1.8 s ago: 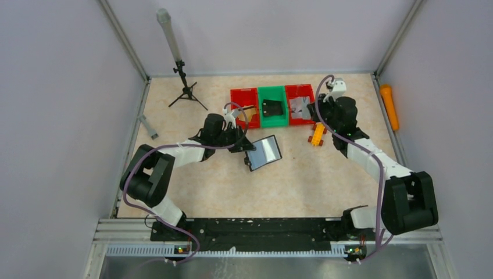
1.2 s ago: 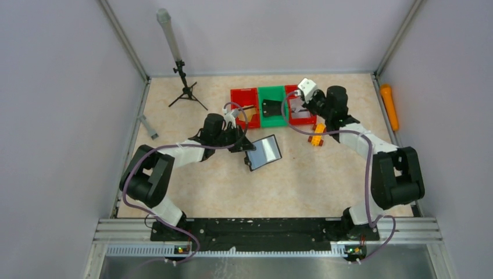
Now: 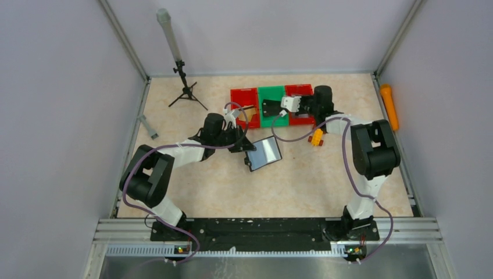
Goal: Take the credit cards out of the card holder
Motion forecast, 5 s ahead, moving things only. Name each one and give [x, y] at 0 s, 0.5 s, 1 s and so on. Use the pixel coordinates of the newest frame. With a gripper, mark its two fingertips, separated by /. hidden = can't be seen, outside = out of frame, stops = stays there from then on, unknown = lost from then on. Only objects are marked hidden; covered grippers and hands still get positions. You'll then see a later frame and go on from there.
robot's right gripper: [299, 97]/[299, 97] [295, 107]/[296, 99] [271, 102]/[278, 92] [266, 111]/[281, 106] [266, 138]/[278, 134] [255, 154]/[270, 147] [259, 155]/[274, 149] [258, 154]/[271, 147] [253, 161]/[265, 153] [255, 159]/[262, 155] [259, 156]/[259, 156]

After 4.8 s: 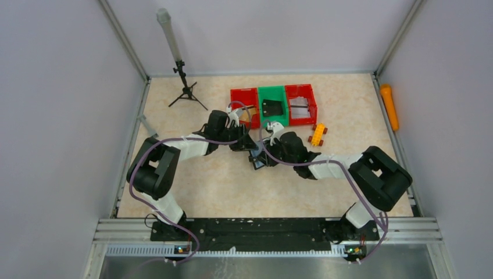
robot's right gripper: [257, 157]/[259, 156] [259, 156]/[261, 155] [264, 152]/[264, 152] [264, 154]/[264, 154] [266, 152]/[269, 151] [271, 149]/[281, 148] [277, 145]/[288, 144] [276, 148]/[287, 146] [275, 150]/[287, 148] [281, 147]/[290, 146] [264, 152]/[273, 146]

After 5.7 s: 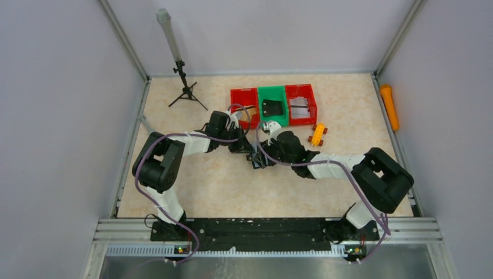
robot's left gripper: [255, 151]/[255, 151] [255, 151]/[255, 151] [255, 151]/[255, 151] [255, 151]/[255, 151] [256, 150]/[256, 150] [256, 146]/[256, 146] [257, 143]/[257, 143] [257, 143]/[257, 143] [254, 143]/[255, 142] [248, 144]/[250, 144] [263, 150]/[267, 150]
robot's right gripper: [253, 159]/[263, 153] [256, 159]/[266, 152] [266, 149]/[278, 144] [280, 145]/[296, 144] [271, 148]/[288, 147] [273, 148]/[288, 148] [275, 144]/[286, 142] [276, 142]/[281, 141] [277, 144]/[278, 144] [277, 148]/[277, 148] [272, 147]/[272, 147]

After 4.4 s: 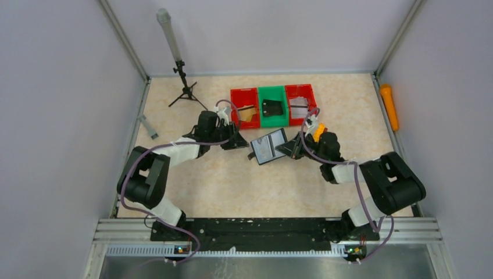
black card holder: [270, 146] [266, 146] [267, 144] [265, 144] [268, 143] [271, 142] [274, 141] [282, 137] [296, 136] [299, 137] [274, 144]
silver card with black stripe: [275, 144] [270, 144] [269, 142] [268, 142] [266, 142] [266, 141] [266, 140] [261, 138] [255, 133] [251, 133] [249, 133]
robot's left gripper: [246, 145]/[249, 145] [263, 149]/[266, 149] [266, 147]/[268, 148] [268, 147]/[268, 147] [265, 146]/[265, 146] [265, 146]/[265, 146] [263, 145]/[263, 145] [259, 143]/[259, 143] [253, 138]/[253, 138] [249, 139]/[249, 139] [248, 138]/[248, 138]
robot's right gripper: [277, 147]/[277, 147] [272, 147]/[272, 147] [271, 145]/[271, 145] [271, 145]/[271, 145] [273, 145]/[273, 145] [276, 145]/[276, 145] [279, 144]/[279, 144] [287, 139]/[287, 139] [300, 137]/[300, 137] [296, 142]/[297, 142] [276, 143]/[280, 143]

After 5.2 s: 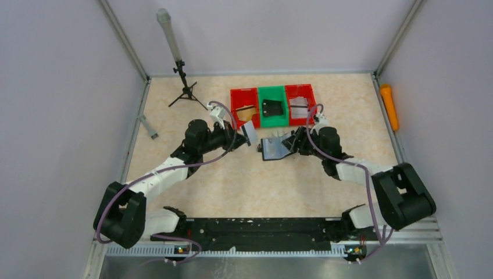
silver card with black stripe: [250, 133] [260, 139] [269, 147] [270, 148] [272, 143] [298, 123] [305, 109] hidden hidden hidden hidden
robot's left gripper: [248, 139]/[248, 139] [257, 145]/[257, 145] [266, 152]/[266, 152] [267, 154]/[267, 154] [260, 145]/[266, 151] [247, 140]/[257, 144] [246, 139]/[256, 142] [245, 138]/[256, 142] [245, 138]/[255, 142] [244, 140]/[257, 144] [248, 146]/[262, 149]
robot's right gripper: [283, 141]/[294, 143] [283, 140]/[292, 137] [277, 146]/[279, 141] [273, 151]/[274, 148] [275, 145]/[275, 145] [303, 125]/[303, 125] [308, 105]/[308, 105] [303, 100]/[303, 100] [300, 100]/[300, 101] [300, 94]/[301, 100] [287, 107]/[298, 111]

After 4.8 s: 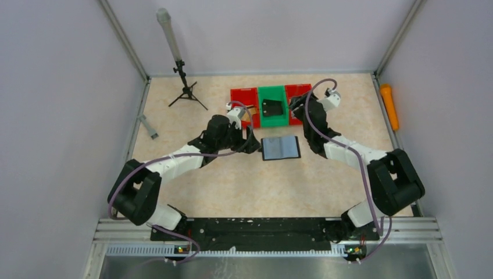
robot's left gripper: [247, 143]/[261, 146] [250, 148]/[263, 150] [257, 148]/[264, 149] [256, 149]/[256, 149] [257, 146]/[257, 146] [258, 146]/[258, 146] [257, 145]/[257, 145] stops
robot's right gripper: [293, 98]/[302, 105] [282, 125]/[295, 125] [281, 132]/[293, 131] [276, 137]/[286, 135] [264, 142]/[275, 140] [263, 145]/[273, 142] [273, 142]/[274, 141] [284, 139]/[294, 137] [280, 135]/[292, 132] [272, 145]/[277, 144] [271, 144]/[273, 143]

